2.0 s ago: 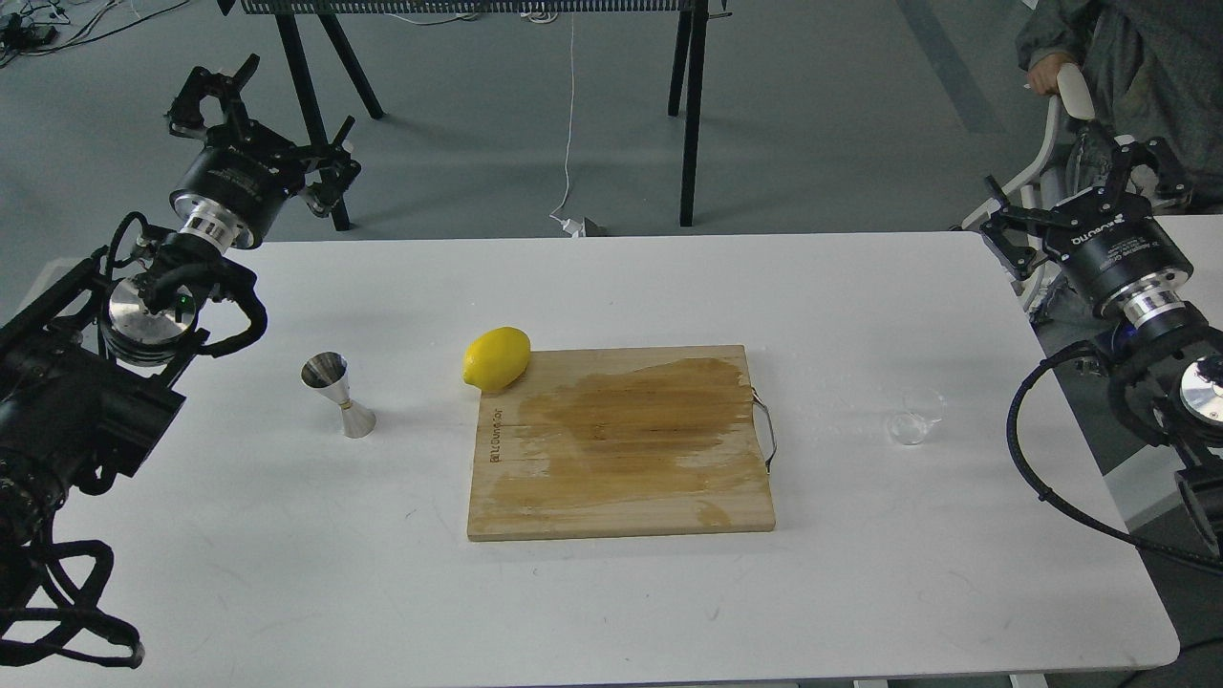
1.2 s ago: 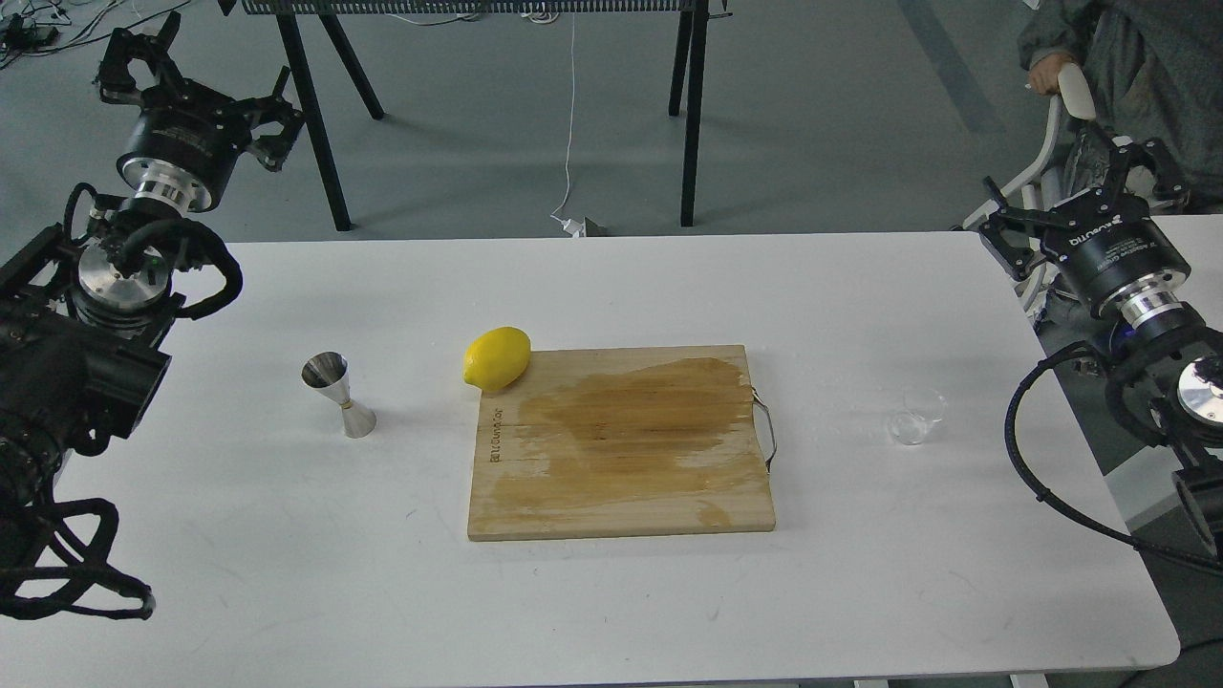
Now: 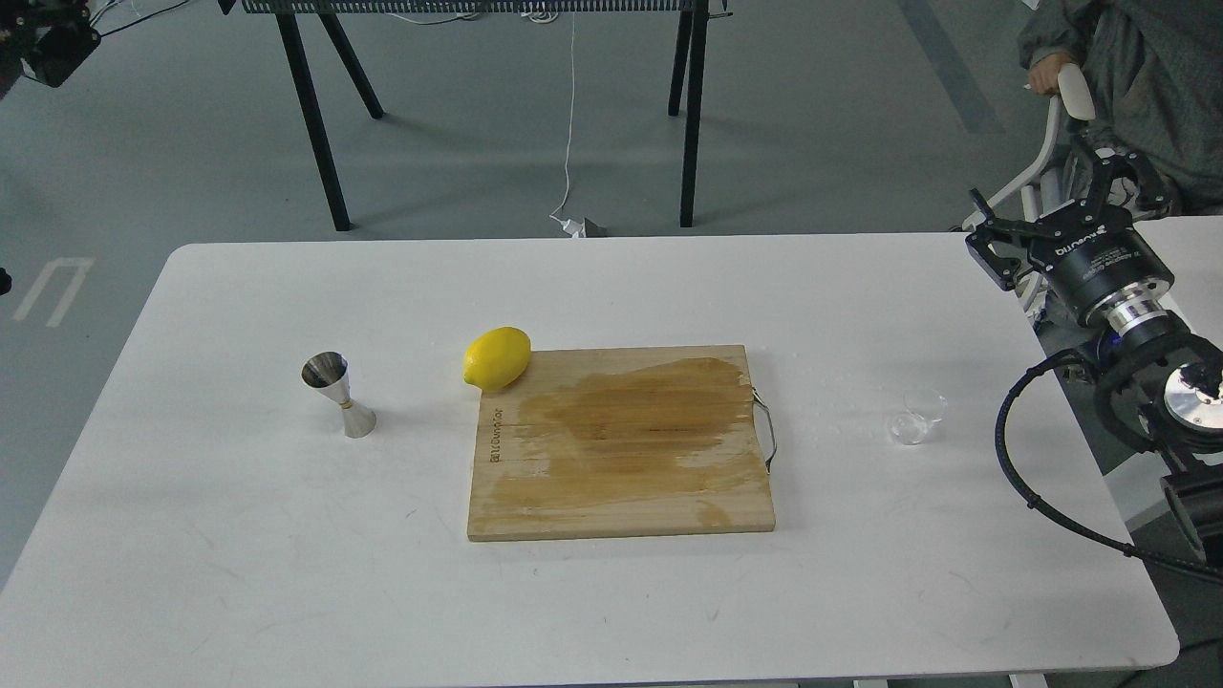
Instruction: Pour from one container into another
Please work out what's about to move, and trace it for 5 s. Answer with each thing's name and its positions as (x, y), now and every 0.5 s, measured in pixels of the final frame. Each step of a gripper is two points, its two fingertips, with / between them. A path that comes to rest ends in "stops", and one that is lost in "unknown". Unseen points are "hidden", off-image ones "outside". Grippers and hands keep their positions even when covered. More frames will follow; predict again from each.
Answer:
robot's left gripper: outside (348, 108)/(313, 133) (324, 211)/(268, 202) (310, 253)/(252, 247) (304, 324)/(241, 316) (334, 407)/(273, 397) (360, 446)/(300, 440) (372, 417)/(312, 412) (383, 407)/(323, 404) (405, 395)/(345, 390) (397, 385)/(353, 382)
robot's right gripper: (1075, 139)/(981, 188) (1079, 140)/(985, 188) (1075, 157)/(983, 204) (1075, 176)/(985, 222) (1075, 180)/(985, 226) (1073, 188)/(984, 233) (1075, 190)/(985, 235) (1075, 191)/(985, 236) (1076, 197)/(986, 241) stops

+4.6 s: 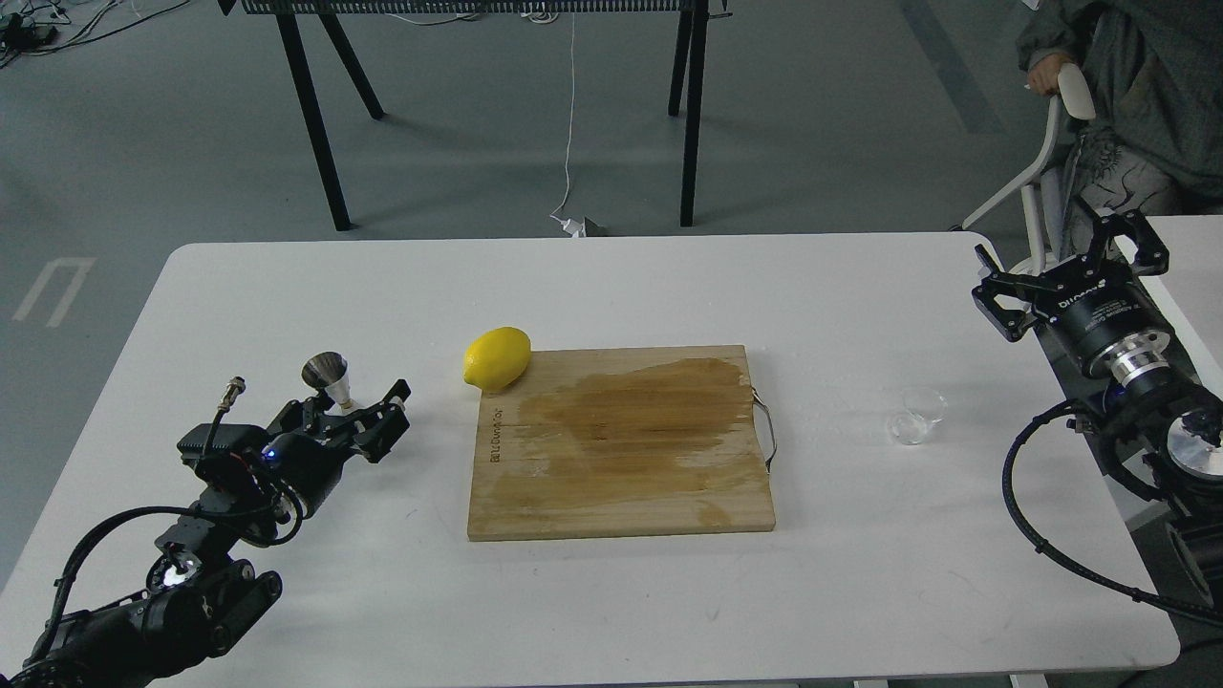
steel jigger: (338, 394) (343, 395) (348, 395) (344, 387) (341, 358) (469, 264) (607, 216) (626, 308) (613, 349) (610, 367) (607, 386)
robot's left gripper: (408, 388)/(349, 384) (397, 386)/(357, 382) (391, 380)/(366, 377) (378, 381)/(363, 379) (374, 349)/(362, 347) (405, 189)/(392, 187) (667, 219)/(654, 213) (674, 330)/(662, 322) (654, 352)/(636, 340) (657, 361)/(636, 347) (652, 377)/(632, 363)

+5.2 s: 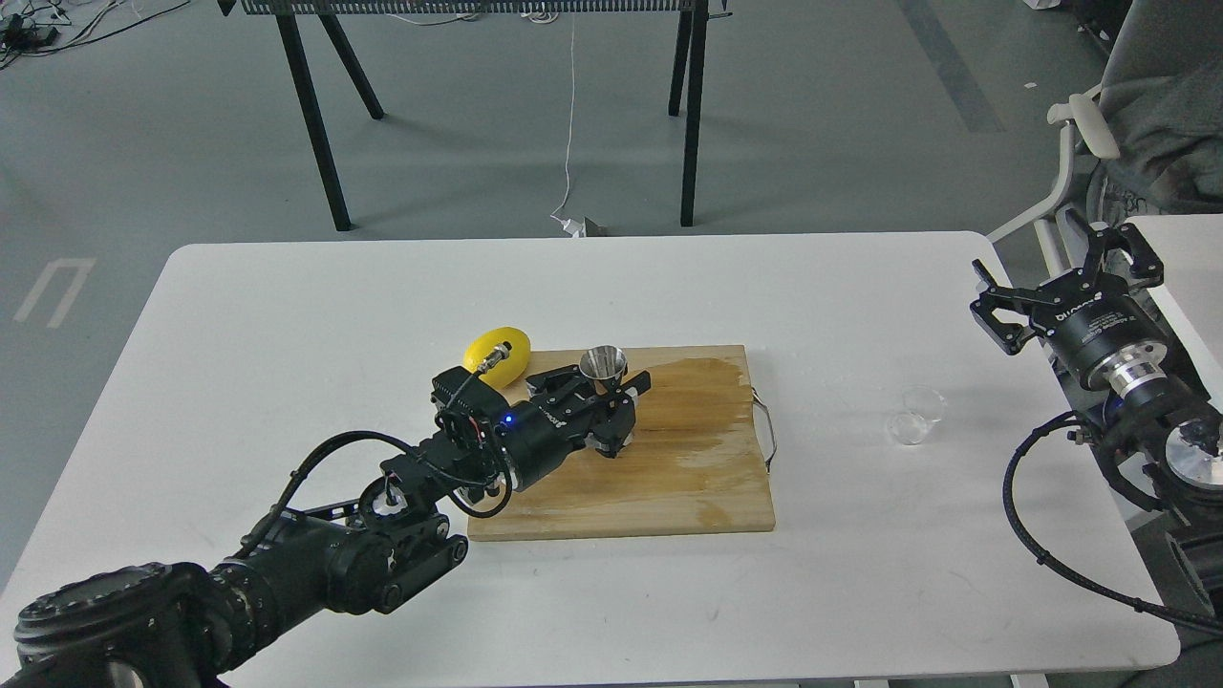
steel jigger: (606, 392) (604, 401) (606, 409) (612, 417) stops
robot's left gripper: (650, 381)/(630, 368) (647, 393)/(626, 380) (654, 403)/(612, 376) (655, 410)/(606, 379) (662, 428)/(612, 397) (661, 438)/(612, 407) (655, 433)/(605, 405) (638, 436)/(589, 409) (622, 444)/(573, 418) (580, 434)/(532, 408) (451, 337)/(418, 355)
robot's right gripper: (1070, 214)/(983, 259) (1070, 218)/(984, 263) (1070, 221)/(984, 265) (1073, 225)/(987, 269) (1072, 231)/(986, 274) (1075, 234)/(988, 277) (1073, 235)/(988, 278) (1074, 235)/(988, 278) (1075, 235)/(989, 278) (1073, 239)/(988, 282) (1063, 236)/(977, 278)

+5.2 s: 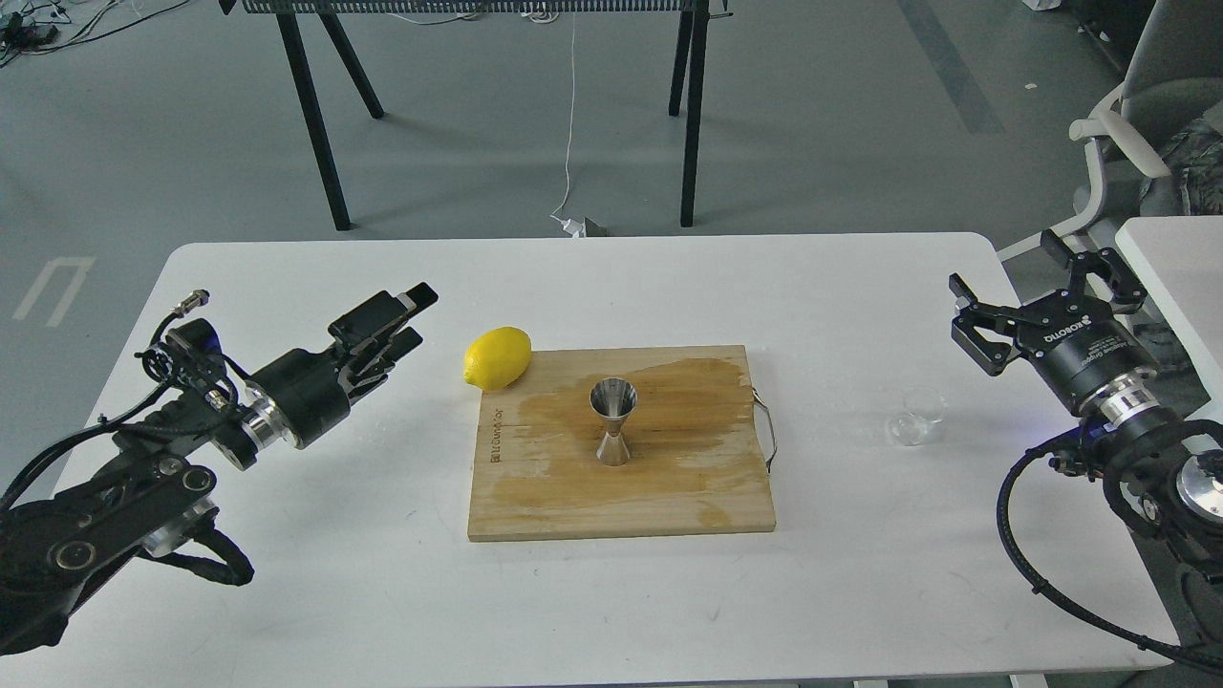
small clear glass cup: (915, 417) (915, 417) (915, 417) (915, 417) (915, 417) (915, 417) (915, 417) (915, 417) (917, 417) (914, 413) (875, 382)
robot's left gripper: (427, 284)/(419, 330) (373, 215)/(409, 281) (374, 224)/(410, 290) (375, 231)/(410, 297) (374, 237)/(409, 303) (373, 240)/(408, 306) stops
robot's right gripper: (1042, 240)/(957, 278) (1009, 355)/(933, 383) (988, 411)/(918, 434) (977, 426)/(908, 445) (973, 417)/(905, 436) (958, 412)/(895, 429) (951, 405)/(897, 421) (941, 404)/(894, 418) (928, 408)/(891, 419) (925, 405)/(891, 416) (894, 367)/(863, 383)

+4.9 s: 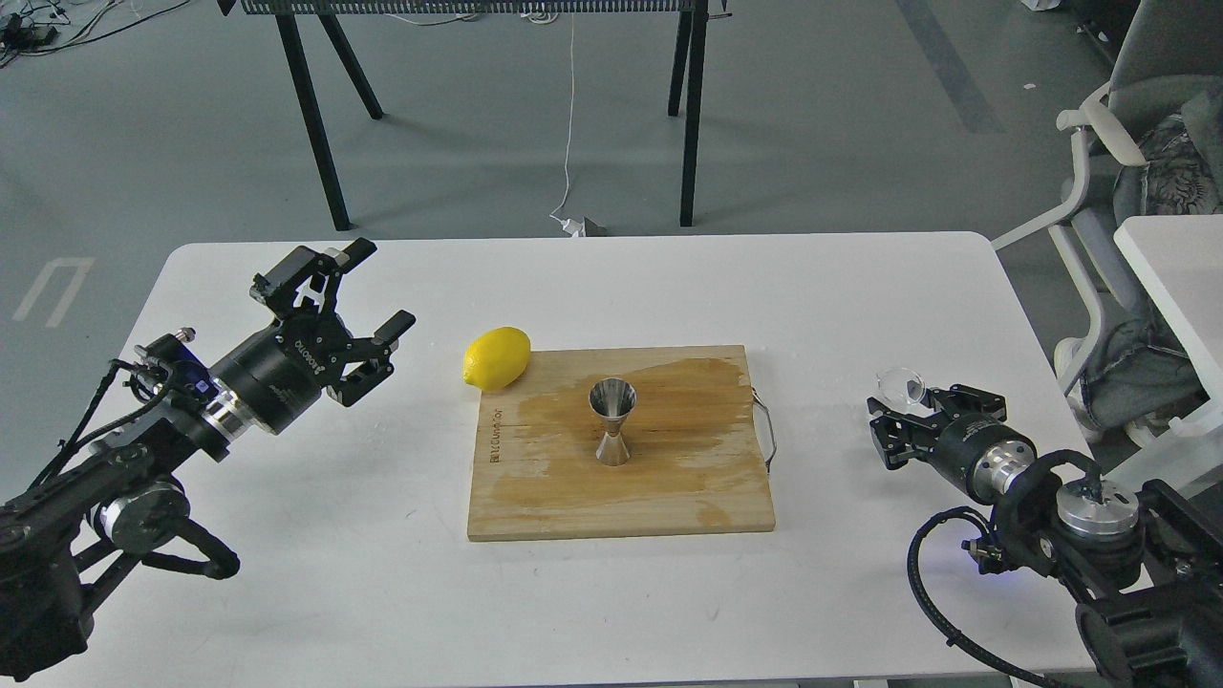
small clear glass cup: (900, 398) (795, 331) (681, 330) (641, 336) (632, 343) (627, 353) (622, 361) (618, 360) (609, 366) stops
robot's right gripper: (908, 384)/(876, 397) (808, 312)/(781, 340) (682, 299)/(667, 339) (642, 301)/(636, 343) (624, 302)/(630, 343) (618, 314)/(631, 352) (610, 322)/(628, 357) (604, 323)/(625, 356) (591, 331)/(616, 361) (587, 338)/(615, 364) (588, 343)/(619, 365)

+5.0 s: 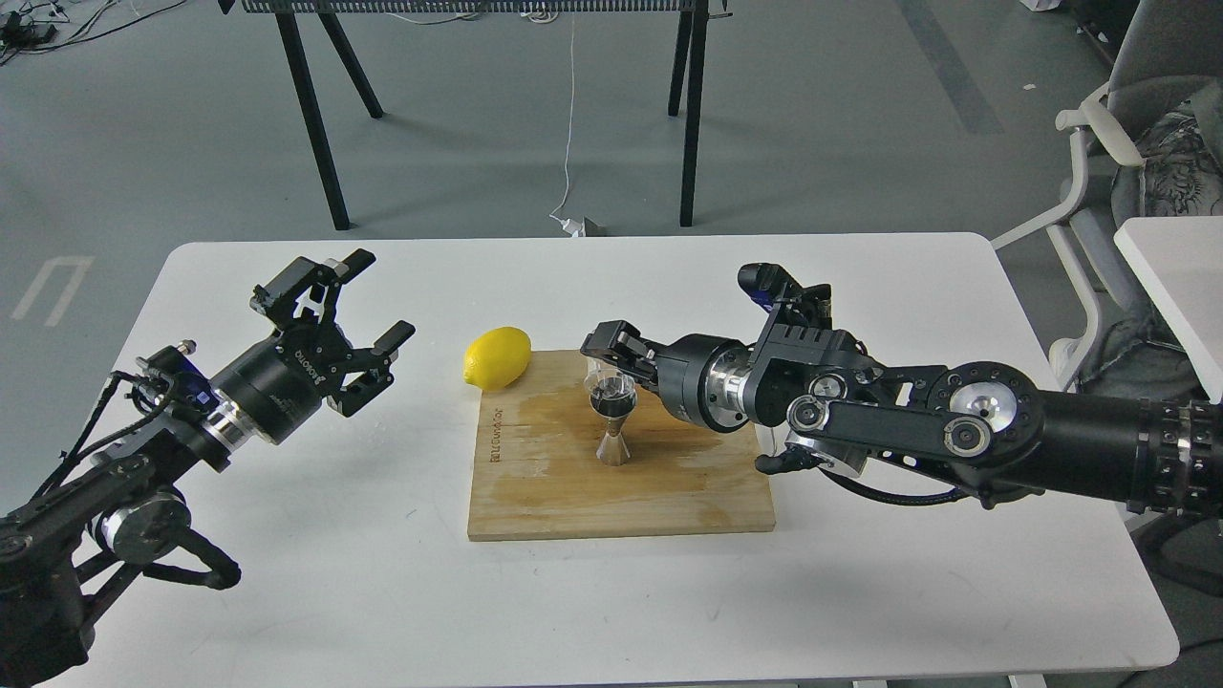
small clear glass cup: (608, 369) (608, 365) (610, 359) (608, 357) (616, 349) (658, 279) (890, 240) (967, 360) (960, 408) (931, 404) (916, 406)
robot's right gripper: (588, 342)/(619, 364) (588, 339)/(621, 359) (588, 339)/(622, 356) (586, 339)/(620, 355) (591, 327)/(625, 346) (668, 229)/(669, 276) (922, 215)/(881, 246) (1017, 347)/(974, 357) (981, 400)/(942, 408) (950, 389)/(912, 397) (934, 394)/(895, 404)

